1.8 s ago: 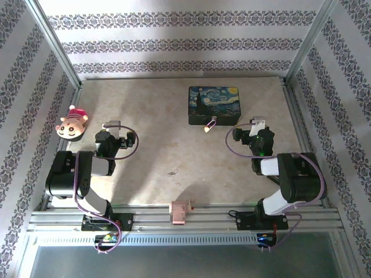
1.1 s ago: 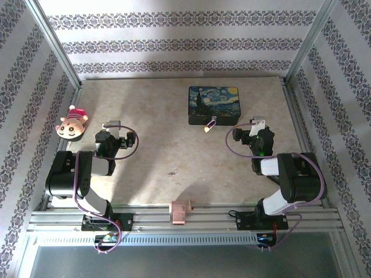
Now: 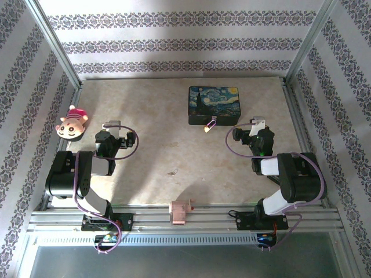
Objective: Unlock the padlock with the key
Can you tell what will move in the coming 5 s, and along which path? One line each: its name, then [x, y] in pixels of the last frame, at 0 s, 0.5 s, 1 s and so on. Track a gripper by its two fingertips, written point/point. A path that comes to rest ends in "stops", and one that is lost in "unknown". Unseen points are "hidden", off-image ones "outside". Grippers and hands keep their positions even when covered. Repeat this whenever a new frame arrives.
Starry Night tin box: [214, 105] [214, 105] [214, 105] [214, 105] [213, 105] [206, 106] [188, 112] [170, 118] [161, 119] stops
brass padlock: [210, 126] [210, 126] [210, 126] [210, 126] [209, 126] [204, 128] [193, 132] [181, 137] [175, 139] stops
robot's left gripper: [112, 130]/[131, 131] [108, 123]/[128, 123] [111, 108]/[129, 103] [159, 103]/[175, 100] [175, 106]/[187, 104] [182, 106]/[191, 105] [172, 113]/[177, 112] [150, 129]/[155, 128] [140, 135]/[147, 133] [143, 132]/[152, 130] [132, 127]/[150, 121]
robot's right gripper: [238, 126]/[257, 125] [241, 123]/[261, 123] [244, 110]/[263, 114] [235, 100]/[249, 106] [229, 103]/[241, 108] [221, 103]/[232, 107] [210, 104]/[222, 106] [185, 111]/[197, 111] [172, 112]/[185, 111] [176, 110]/[192, 107] [184, 122]/[201, 118]

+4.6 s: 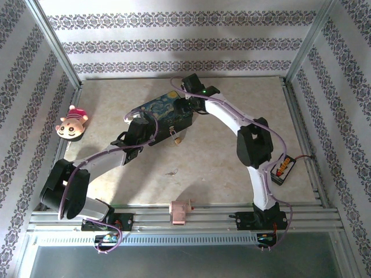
small silver key: [172, 173] hidden hidden hidden hidden hidden hidden [183, 137] stops
robot's left gripper: [142, 132]/[152, 129] [128, 128]/[147, 122] [120, 144]/[140, 138] [121, 146]/[140, 140] [121, 148]/[141, 141] [125, 147]/[143, 141] [139, 141]/[156, 141] [156, 138]/[168, 146] [175, 135]/[183, 145] [180, 128]/[186, 136] [183, 134]/[183, 134]
robot's right gripper: [179, 109]/[196, 106] [182, 135]/[197, 129] [172, 169]/[180, 165] [171, 175]/[176, 173] [175, 174]/[175, 174] [176, 170]/[176, 170] [183, 149]/[183, 149] [187, 137]/[187, 137] [182, 136]/[182, 136] stops

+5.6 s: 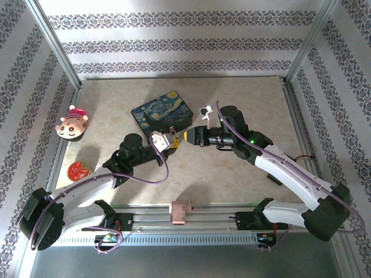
small silver key: [183, 136] [179, 145] [179, 146] [180, 144] [182, 141] [182, 136] [179, 132] [177, 129] [177, 128] [174, 131] [176, 140]
robot's left gripper: [179, 143]/[179, 143] [181, 151]/[181, 151] [181, 151]/[181, 151] [180, 150]/[180, 151] [164, 132]/[175, 142] [167, 130]/[173, 131] [176, 130]/[177, 130] [176, 127]/[177, 127] [176, 126]/[176, 126] [170, 127]/[170, 127] [173, 141]/[173, 141]
robot's right gripper: [184, 135]/[189, 135] [179, 144]/[183, 142] [179, 148]/[183, 146] [181, 146]/[181, 146] [183, 144]/[183, 144] [184, 131]/[184, 131] [182, 128]/[182, 128] [181, 127]/[181, 127] [181, 127]/[181, 127] [183, 129]/[187, 128] [184, 135]/[186, 133]

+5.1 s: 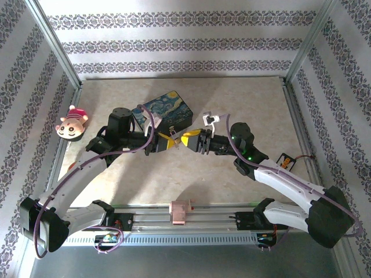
robot's left gripper: [174, 143]/[174, 143] [174, 144]/[174, 144] [174, 143]/[174, 143] [174, 143]/[174, 143] [174, 143]/[174, 143] [173, 143]/[173, 143] [173, 143]/[173, 143] [173, 141]/[173, 141] [161, 127]/[171, 135] [162, 128]/[169, 131] [170, 131]/[174, 132]
robot's right gripper: [182, 138]/[184, 136] [175, 145]/[176, 142] [175, 147]/[176, 145] [175, 147]/[175, 145] [175, 146]/[175, 145] [175, 147]/[175, 146] [175, 147]/[175, 146] [175, 145]/[175, 145] [178, 144]/[178, 144] [177, 140]/[177, 140] [176, 137]/[176, 137]

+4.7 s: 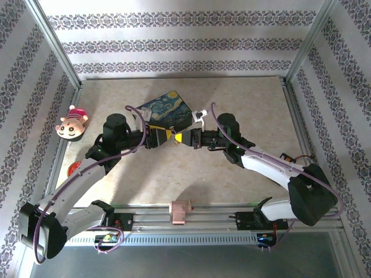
robot's left gripper: [165, 130]/[171, 133] [171, 131]/[174, 133] [176, 131]/[176, 131] [176, 129]/[176, 129] [175, 128]/[175, 128] [174, 129]/[174, 129] [174, 127]/[174, 127] stops
robot's right gripper: [176, 137]/[176, 137] [175, 136]/[175, 136] [175, 136]/[175, 136] [173, 135]/[175, 134] [175, 134]/[175, 134] [179, 133]/[180, 132] [177, 134]/[178, 133] [175, 133]/[176, 132] [174, 131]/[174, 131] stops

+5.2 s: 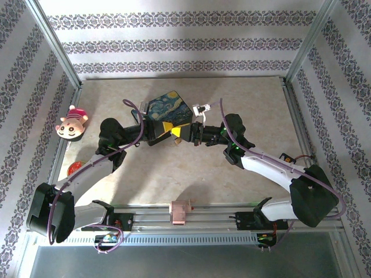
brass padlock: [176, 138] [176, 138] [176, 138] [176, 138] hidden hidden hidden hidden hidden hidden [184, 148]
small silver key: [172, 131] [180, 131] [188, 131] [195, 132] [201, 136] [205, 137] [205, 137] [205, 137] [205, 137] [200, 152] [195, 159]
robot's left gripper: [172, 125]/[172, 125] [169, 123]/[168, 121] [152, 126]/[163, 122] [157, 141]/[173, 136] [167, 144]/[185, 139] [166, 140]/[183, 135] [166, 140]/[178, 136] [167, 141]/[176, 138] [171, 139]/[176, 138] [170, 146]/[175, 145] [181, 148]/[185, 146]
robot's right gripper: [173, 130]/[173, 130] [178, 132]/[178, 132] [190, 131]/[190, 131] [197, 134]/[197, 134] [203, 138]/[203, 138] [206, 138]/[206, 138] [206, 138]/[206, 138] [206, 138]/[206, 138] [206, 139]/[206, 139] [202, 154]/[202, 154] [196, 161]/[196, 161]

